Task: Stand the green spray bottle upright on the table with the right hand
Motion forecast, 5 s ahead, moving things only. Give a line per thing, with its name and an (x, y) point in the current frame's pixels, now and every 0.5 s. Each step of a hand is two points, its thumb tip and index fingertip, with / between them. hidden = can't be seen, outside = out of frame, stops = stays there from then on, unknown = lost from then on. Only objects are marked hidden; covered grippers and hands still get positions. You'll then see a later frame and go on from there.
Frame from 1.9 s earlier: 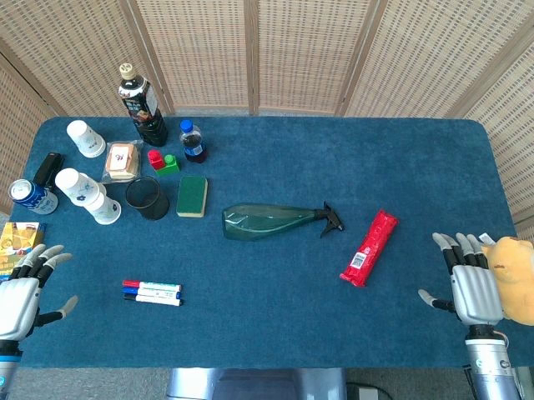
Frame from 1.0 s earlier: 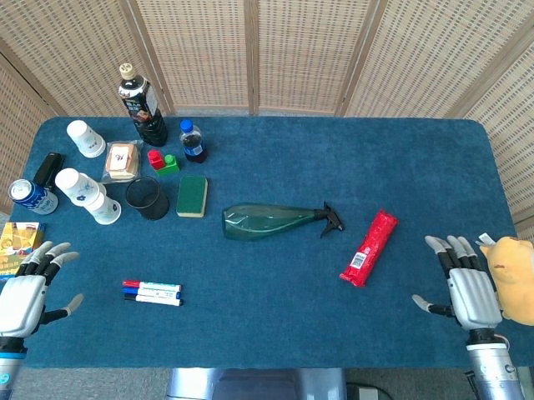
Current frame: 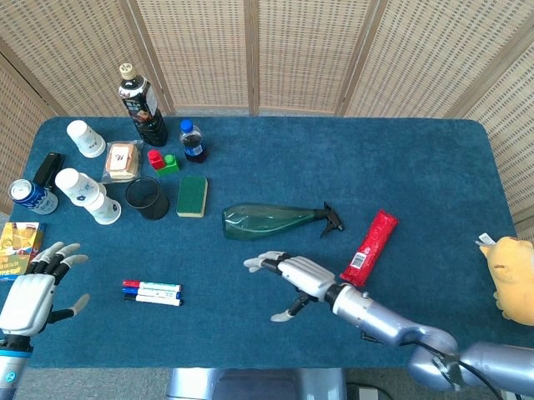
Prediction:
green spray bottle: (272, 221) (272, 221) (272, 220) (280, 214) (309, 195) (329, 184) stops
left robot hand: (88, 295)/(88, 258) (83, 297)/(81, 260) (80, 298)/(77, 261) (78, 298)/(76, 261) (79, 298)/(77, 262) (79, 298)/(78, 262) (83, 299)/(82, 262) (85, 299)/(84, 262) stops
right robot hand: (272, 319)/(244, 263) (251, 316)/(224, 263) (232, 306)/(208, 254) (222, 282)/(206, 230) (244, 237)/(240, 185) (270, 220)/(271, 168) (264, 240)/(263, 186) (288, 248)/(291, 195) (316, 239)/(325, 190) (333, 227)/(345, 183) (335, 229)/(348, 189)

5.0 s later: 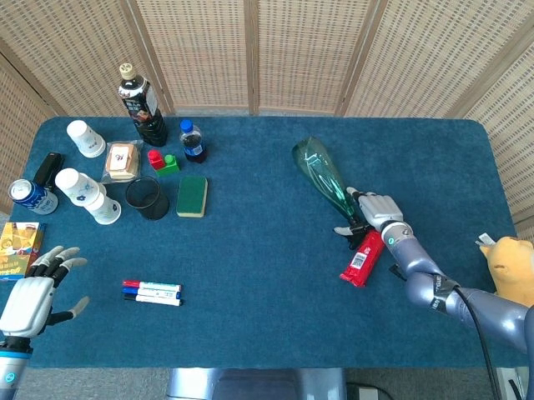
green spray bottle: (329, 182) (320, 188) (320, 188) (316, 189) (301, 191) (296, 185) stops
left robot hand: (88, 298)/(87, 261) (89, 297)/(88, 260) (90, 296)/(89, 260) (90, 296)/(88, 260) (88, 297)/(86, 261) (79, 300)/(76, 263) (79, 301)/(77, 264) (78, 303)/(75, 266) (76, 304)/(73, 267) stops
right robot hand: (335, 229)/(348, 189) (330, 238)/(340, 198) (331, 244)/(341, 202) (327, 254)/(336, 213) (297, 262)/(302, 220) (274, 245)/(282, 206) (272, 238)/(282, 197) (288, 248)/(284, 197) (294, 251)/(270, 199) (287, 237)/(258, 191) (283, 228)/(253, 191)

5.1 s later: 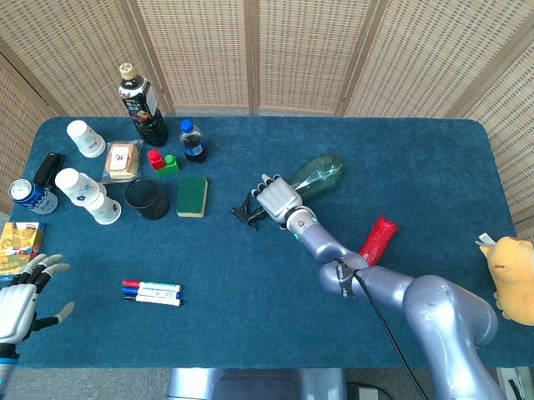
green spray bottle: (297, 185) (300, 187) (313, 202) (308, 204) (301, 201) (302, 195) (307, 194) (312, 198) (320, 202) stops
left robot hand: (73, 303)/(69, 266) (72, 304)/(68, 267) (71, 305)/(68, 268) (73, 305)/(70, 268) (78, 303)/(75, 266) (81, 302)/(78, 265) (80, 301)/(78, 264) (80, 301)/(79, 264) stops
right robot hand: (282, 227)/(253, 193) (285, 223)/(265, 210) (284, 223)/(249, 212) (279, 214)/(275, 201) (283, 198)/(288, 179) (300, 185)/(311, 167) (307, 187)/(318, 170) (311, 198)/(320, 178) (318, 204)/(327, 185) (322, 208)/(329, 185) (321, 210)/(329, 184)

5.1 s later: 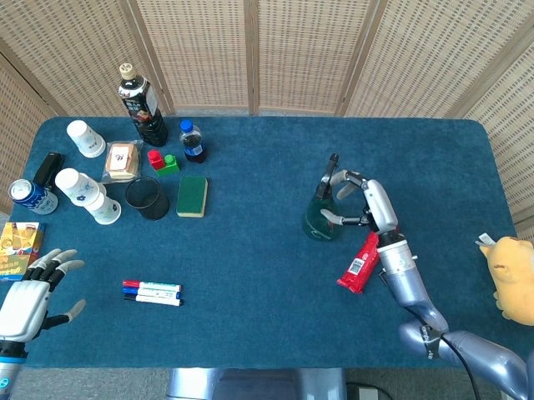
green spray bottle: (322, 204) (329, 206) stops
right robot hand: (321, 211)/(329, 184) (324, 211)/(328, 186) (327, 212)/(330, 187) (327, 213)/(331, 188) (324, 215)/(326, 190) (324, 214)/(325, 187) (331, 210)/(329, 183) (339, 206)/(334, 181) (347, 204)/(343, 180) (364, 206)/(360, 181) (395, 216)/(390, 191)

